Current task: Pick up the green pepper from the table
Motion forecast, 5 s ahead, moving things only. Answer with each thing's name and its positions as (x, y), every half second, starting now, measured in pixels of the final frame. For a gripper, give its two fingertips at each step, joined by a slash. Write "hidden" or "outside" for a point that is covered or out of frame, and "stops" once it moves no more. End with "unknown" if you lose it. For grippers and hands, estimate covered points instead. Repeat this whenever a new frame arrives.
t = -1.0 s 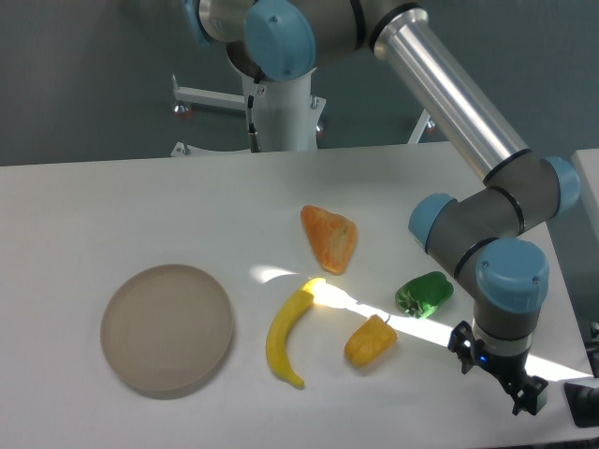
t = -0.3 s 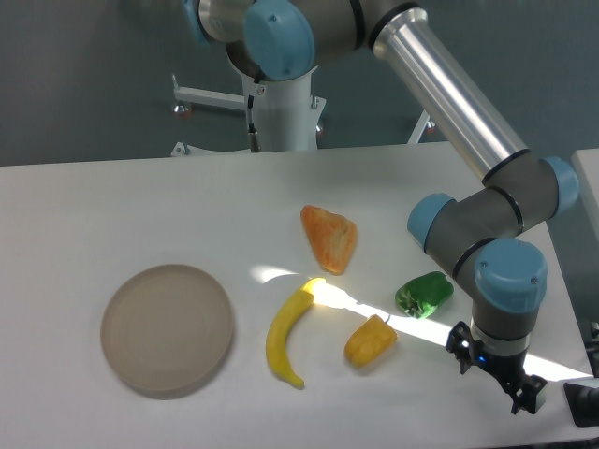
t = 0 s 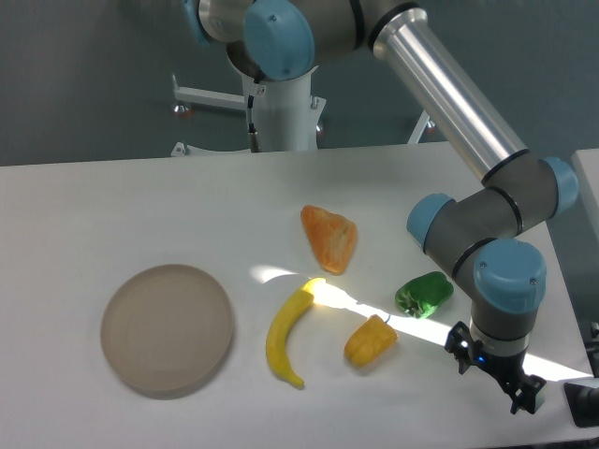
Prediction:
green pepper: (424, 295) (424, 295) (424, 295) (424, 295) (424, 295) (424, 295) (424, 295) (424, 295) (425, 296) (435, 300) (474, 305)
gripper: (515, 407)/(467, 371) (512, 401)/(463, 366) (512, 359)/(463, 327) (516, 317)/(470, 286) (498, 294)/(455, 264) (478, 287)/(436, 259) (466, 292)/(425, 263) (452, 303)/(412, 273) (446, 302)/(417, 280) (446, 299)/(432, 290) (488, 306)/(473, 297)

